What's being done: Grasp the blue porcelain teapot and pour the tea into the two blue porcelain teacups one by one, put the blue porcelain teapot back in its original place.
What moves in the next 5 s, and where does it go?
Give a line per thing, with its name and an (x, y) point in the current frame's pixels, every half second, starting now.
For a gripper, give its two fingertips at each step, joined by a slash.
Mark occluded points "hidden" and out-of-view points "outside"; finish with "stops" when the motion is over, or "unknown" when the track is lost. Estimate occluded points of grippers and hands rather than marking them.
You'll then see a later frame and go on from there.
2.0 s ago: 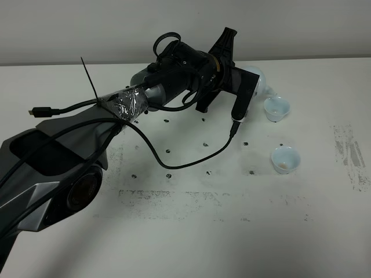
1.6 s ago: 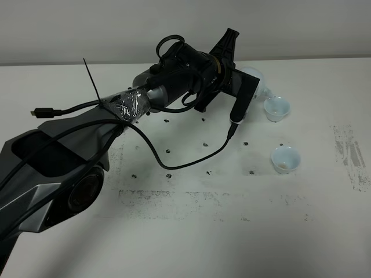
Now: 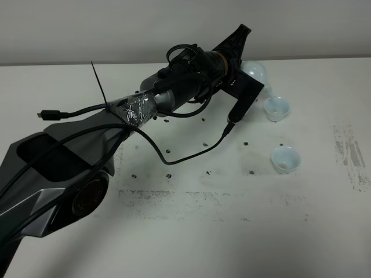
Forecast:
pale blue porcelain teapot: (252, 78) (248, 77) (251, 81) (253, 79) (254, 77) (256, 75) (258, 73) stops
black robot gripper: (239, 67)/(235, 73) (238, 65)/(233, 71) (242, 68)/(237, 74) (243, 66)/(238, 72) (244, 65)/(239, 70) (245, 63)/(240, 69) (247, 61)/(241, 66) (247, 61)/(241, 66) (246, 60)/(241, 65) (244, 59)/(239, 65) (243, 61)/(239, 67)

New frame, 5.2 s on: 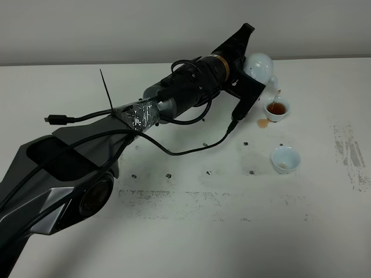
pale blue porcelain teapot: (257, 70) (241, 37) (223, 55) (220, 91) (249, 78) (264, 90) (279, 102) (270, 113) (261, 115) (267, 110) (270, 114)
black robot gripper: (243, 62)/(239, 68) (220, 43)/(222, 51) (205, 67)/(209, 72) (201, 102)/(206, 108) (225, 85)/(228, 92) (239, 89)/(240, 96) (253, 93)/(252, 101) (247, 101)/(244, 109) (241, 102)/(237, 109) (249, 97)/(244, 104) (255, 100)/(249, 106)

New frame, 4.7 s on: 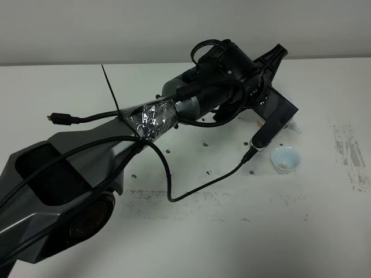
pale blue porcelain teapot: (273, 111) (268, 117) (266, 121) (269, 120) (271, 118) (273, 117) (273, 119) (274, 121) (275, 121) stops
black robot gripper: (256, 97)/(251, 103) (254, 102)/(248, 108) (254, 106)/(248, 112) (257, 105)/(251, 110) (260, 103)/(254, 109) (263, 103)/(257, 108) (265, 104)/(258, 109) (266, 106)/(259, 110) (268, 107)/(261, 110) stops

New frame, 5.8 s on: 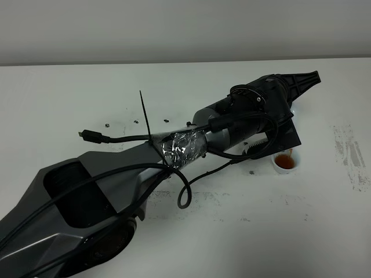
pale blue porcelain teapot: (278, 120) (278, 120) (279, 120) (281, 115) (253, 95) (214, 85) (207, 95) (210, 109) (214, 101) (207, 77) (194, 62)
black robot gripper: (270, 106)/(263, 109) (270, 106)/(263, 109) (271, 106)/(264, 110) (268, 103)/(262, 108) (230, 93)/(229, 100) (187, 96)/(192, 100) (181, 106)/(187, 109) (185, 121)/(191, 122) (188, 115)/(194, 115) (182, 93)/(188, 92) (172, 81)/(178, 79)

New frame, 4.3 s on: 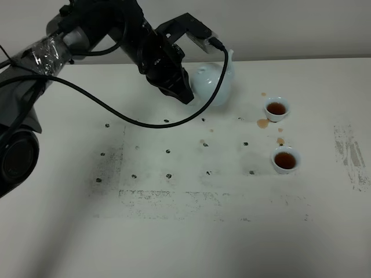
pale blue porcelain teapot: (213, 84) (195, 64) (193, 59) (191, 60) (151, 78) (110, 96) (82, 110) (96, 111) (106, 112) stops
black robot gripper: (187, 99)/(192, 98) (173, 83)/(179, 81) (171, 79)/(177, 77) (169, 81)/(176, 79) (132, 102)/(138, 101) (94, 123)/(100, 122) (68, 138)/(74, 139) (81, 135)/(87, 136) (91, 133)/(97, 135) (89, 135)/(96, 137) (89, 136)/(96, 139)

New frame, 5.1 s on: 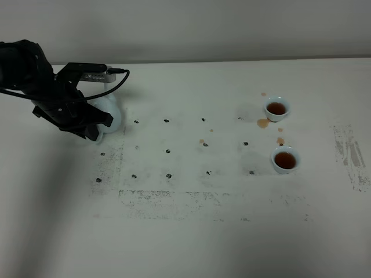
black robot gripper: (89, 137)/(96, 140) (88, 137)/(97, 139) (78, 136)/(106, 139) (66, 114)/(99, 115) (53, 91)/(92, 92) outside outside outside outside outside outside

